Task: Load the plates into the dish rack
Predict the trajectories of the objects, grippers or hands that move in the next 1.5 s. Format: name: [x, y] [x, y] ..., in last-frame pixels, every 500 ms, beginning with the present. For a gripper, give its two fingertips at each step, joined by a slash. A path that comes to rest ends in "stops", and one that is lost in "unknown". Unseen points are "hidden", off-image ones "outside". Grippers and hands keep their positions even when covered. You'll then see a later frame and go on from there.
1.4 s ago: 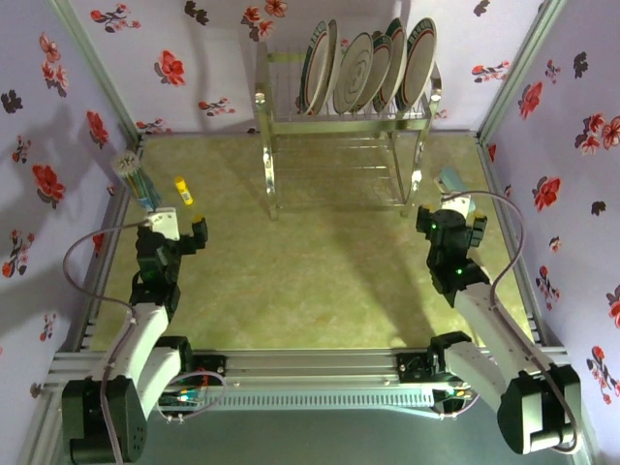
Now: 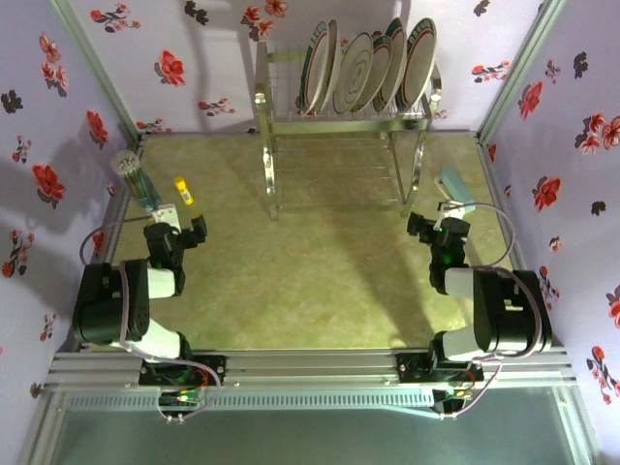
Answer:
robot's left gripper: [162, 222]/[195, 215] [167, 217]/[201, 212] [174, 215]/[207, 214] [174, 216]/[207, 215]
robot's right gripper: [420, 213]/[453, 220] [415, 213]/[447, 219] [410, 212]/[442, 215] [408, 212]/[439, 214]

